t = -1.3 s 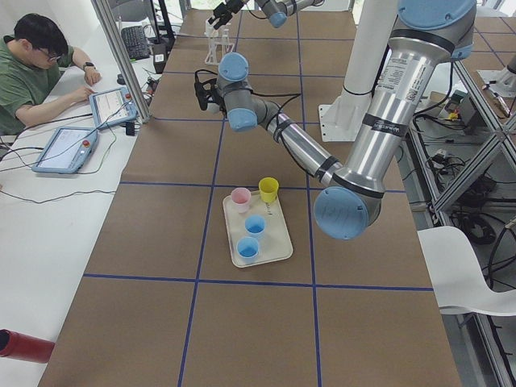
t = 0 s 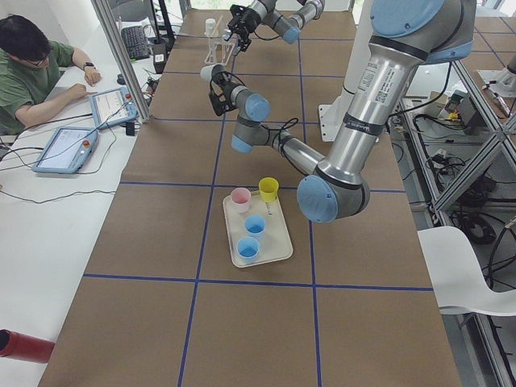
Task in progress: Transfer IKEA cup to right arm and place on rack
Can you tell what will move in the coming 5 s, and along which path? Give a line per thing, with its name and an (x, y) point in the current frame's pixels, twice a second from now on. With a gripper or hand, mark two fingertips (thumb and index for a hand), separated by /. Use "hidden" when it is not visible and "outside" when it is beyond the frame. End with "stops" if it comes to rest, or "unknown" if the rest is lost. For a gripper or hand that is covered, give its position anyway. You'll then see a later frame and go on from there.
grey cup: (210, 73) (217, 67) (225, 61) (232, 55) (233, 54) (232, 52) (226, 49) (213, 43) (204, 35) (198, 23) (194, 13)
hand on the left: (85, 88)/(89, 94) (87, 88)/(92, 93) (89, 88)/(94, 92) (90, 89)/(96, 92) (89, 87)/(94, 91) (86, 85)/(91, 86) stops
robot's left gripper: (219, 83)/(219, 82) (226, 76)/(226, 75) (236, 68)/(236, 67) (239, 64)/(239, 63) (239, 62)/(239, 61) (239, 63)/(239, 61) (243, 75)/(238, 58) (235, 74)/(230, 54) (222, 84)/(219, 60) (214, 106)/(212, 83) (219, 150)/(221, 130)
robot's right gripper: (227, 43)/(235, 57) (226, 45)/(234, 59) (223, 48)/(232, 62) (224, 50)/(232, 64) (225, 52)/(234, 65) (226, 55)/(232, 66) (218, 48)/(224, 58) (205, 41)/(211, 51) (195, 34)/(200, 39) (188, 23)/(194, 23) (188, 14)/(193, 10)

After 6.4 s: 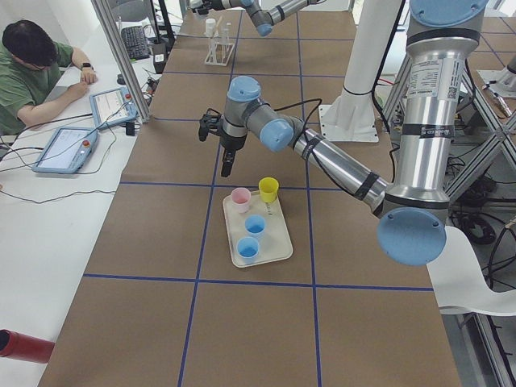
grey cup: (197, 6) (200, 10) (203, 14) (203, 14) (203, 14) (203, 15) (203, 17) (204, 18) stops
robot's right gripper: (194, 12)/(198, 5) (198, 14)/(201, 7) (200, 20)/(203, 13) (201, 20)/(204, 13) (200, 18)/(204, 11) (199, 19)/(203, 12) (199, 22)/(203, 15) (199, 23)/(203, 15) (201, 24)/(205, 17) stops

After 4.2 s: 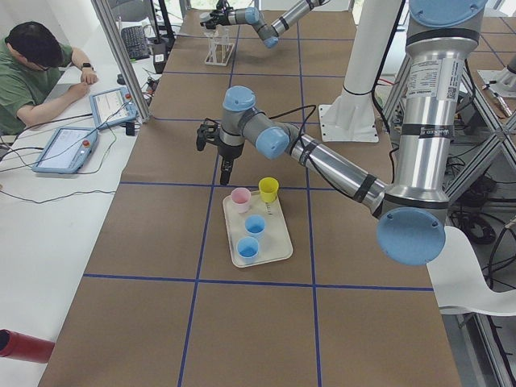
grey cup: (206, 20) (206, 20) (207, 21) (208, 24) (209, 31) stops
robot's left gripper: (223, 184)/(227, 165) (224, 183)/(227, 163) (224, 182)/(227, 162) (224, 183)/(227, 163) (224, 183)/(227, 163) (223, 183)/(227, 163) (224, 194)/(229, 174) (233, 232)/(238, 209) (234, 256)/(240, 232) (241, 245)/(243, 220) (249, 246)/(247, 221)
robot's right gripper: (202, 25)/(206, 18) (203, 25)/(207, 18) (204, 25)/(208, 18) (204, 25)/(208, 17) (203, 24)/(209, 15) (198, 13)/(203, 4) (195, 1)/outside (198, 5)/(204, 2) (203, 16)/(208, 16) (205, 22)/(210, 23) (206, 25)/(211, 25)

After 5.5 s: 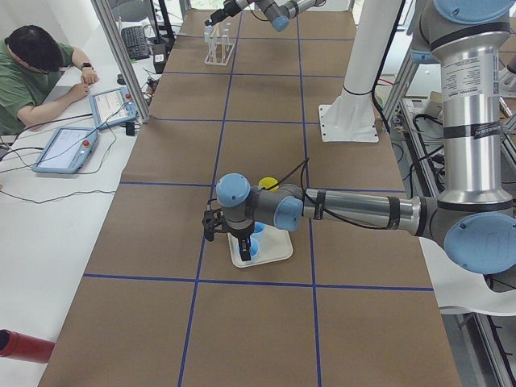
light blue cup: (248, 250) (248, 250) (248, 250) (248, 250) (248, 250) (246, 248) (232, 237) (210, 213) (183, 170) (192, 135) (201, 101)
hand on the right: (82, 80)/(88, 84) (82, 80)/(88, 84) (82, 80)/(88, 84) (82, 80)/(88, 85) (82, 80)/(88, 85) (82, 80)/(88, 85) (82, 80)/(88, 85) (82, 80)/(88, 85) (82, 79)/(87, 84) (77, 72)/(78, 77) (72, 65)/(70, 71)
robot's left gripper: (247, 261)/(245, 236) (246, 269)/(245, 244) (247, 270)/(246, 246) (248, 272)/(247, 253) (249, 267)/(248, 256) (248, 260)/(248, 259) (240, 252)/(239, 252) (207, 217)/(207, 216) (187, 177)/(186, 177) (197, 145)/(196, 144) (206, 116)/(206, 115)
robot's right gripper: (207, 27)/(212, 27) (207, 27)/(212, 27) (207, 28)/(212, 28) (208, 30)/(213, 30) (209, 30)/(213, 30) (209, 31)/(213, 31) (210, 31)/(214, 31) (212, 34)/(216, 34) (219, 44)/(224, 46) (225, 48)/(232, 55) (232, 49)/(240, 60)

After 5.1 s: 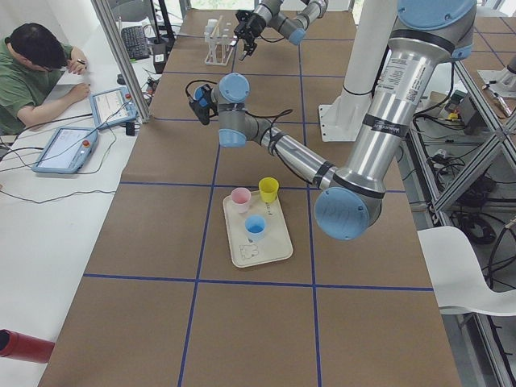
light blue cup: (202, 95) (213, 81) (225, 67) (232, 61) (239, 58) (245, 55) (246, 53) (246, 51) (245, 50) (244, 50) (242, 48)
hand on the left: (85, 84)/(90, 85) (85, 84)/(90, 85) (85, 84)/(90, 85) (85, 84)/(90, 85) (85, 84)/(90, 85) (85, 84)/(90, 85) (81, 86)/(86, 89) (76, 89)/(81, 94) stops
hand on the right: (71, 64)/(69, 70) (70, 61)/(67, 68) (70, 59)/(65, 67) (71, 62)/(68, 69) (74, 68)/(74, 74) (77, 74)/(80, 79) (62, 79)/(69, 82) (44, 83)/(53, 84) (44, 86)/(52, 87) (44, 89)/(50, 91) (44, 90)/(49, 92)
robot's left gripper: (208, 111)/(208, 111) (220, 88)/(220, 87) (235, 70)/(235, 70) (247, 62)/(247, 62) (254, 60)/(254, 59) (254, 60)/(253, 60) (253, 60)/(253, 59) (253, 57)/(252, 57) stops

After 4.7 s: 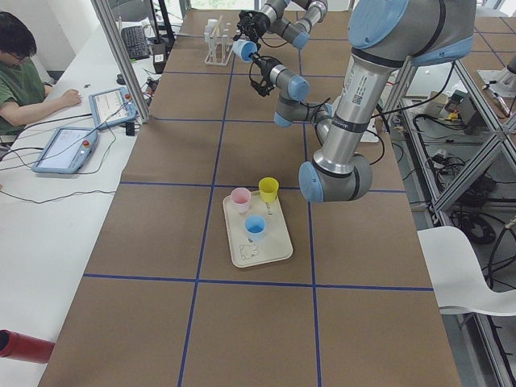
light blue cup: (244, 50) (241, 47) (237, 44) (220, 38) (202, 31) (197, 27) (192, 22) (191, 19) (196, 20) (198, 22) (200, 25)
hand on the right: (44, 90)/(50, 92) (44, 90)/(49, 92) (43, 89)/(48, 93) (48, 83)/(55, 84) (55, 76)/(64, 73) outside outside outside (23, 90)/(28, 94) outside outside
robot's left gripper: (251, 56)/(251, 56) (254, 58)/(249, 51) (259, 64)/(249, 50) (257, 70)/(248, 55) (252, 72)/(247, 53) (244, 79)/(240, 56) (238, 98)/(233, 76) (235, 114)/(230, 95) (233, 120)/(228, 101) stops
robot's right gripper: (236, 43)/(244, 60) (235, 46)/(240, 58) (230, 40)/(235, 53) (210, 32)/(215, 43) (195, 25)/(199, 32) (187, 19)/(192, 21) (182, 16)/(188, 14) (185, 15)/(191, 11) (190, 18)/(196, 13) (192, 21)/(198, 15) (195, 23)/(201, 17)

